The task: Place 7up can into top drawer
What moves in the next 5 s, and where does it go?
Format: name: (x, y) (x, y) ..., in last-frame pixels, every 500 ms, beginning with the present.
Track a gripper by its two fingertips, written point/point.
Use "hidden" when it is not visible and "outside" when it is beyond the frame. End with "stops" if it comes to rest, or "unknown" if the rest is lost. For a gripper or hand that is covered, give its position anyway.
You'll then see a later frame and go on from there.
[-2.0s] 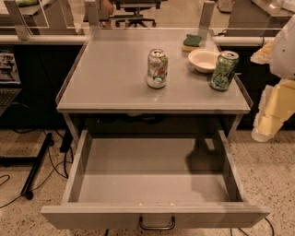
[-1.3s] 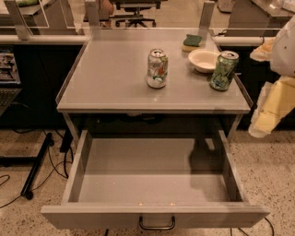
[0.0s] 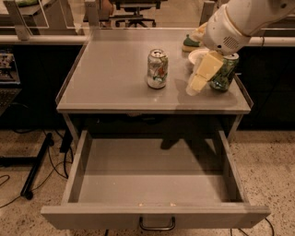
robot gripper: (191, 91)/(191, 36) (174, 84)/(174, 36) (170, 82)/(171, 36) (167, 85)/(169, 41) (161, 81)/(165, 39) (157, 77)/(161, 37) (157, 80)/(162, 43) (153, 78)/(158, 52) (152, 74)/(156, 57) (152, 72)/(156, 57) (155, 71)/(158, 56)

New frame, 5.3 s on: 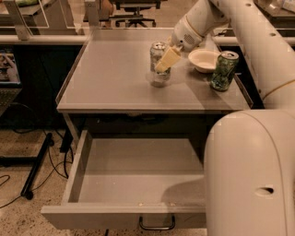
silver 7up can: (160, 62) (170, 63) (178, 65) (179, 77) (177, 119) (178, 137) (184, 145) (191, 143) (195, 148) (196, 150) (196, 153)
robot gripper: (156, 70)/(159, 55) (164, 72)/(168, 55) (171, 74)/(176, 55) (168, 87)/(175, 68) (164, 128)/(173, 109) (168, 143)/(175, 128) (174, 149)/(182, 136) (180, 147)/(188, 135) (184, 151)/(193, 140) (184, 153)/(194, 143) (185, 156)/(194, 145)

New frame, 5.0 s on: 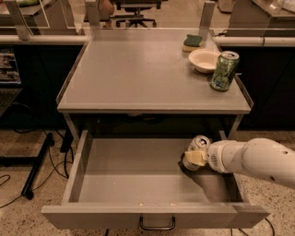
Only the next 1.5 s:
silver 7up can: (196, 153) (196, 158) (196, 162) (196, 165)
robot gripper: (185, 156)/(194, 145) (181, 158)/(195, 147) (178, 160)/(197, 149) (175, 162)/(198, 150)

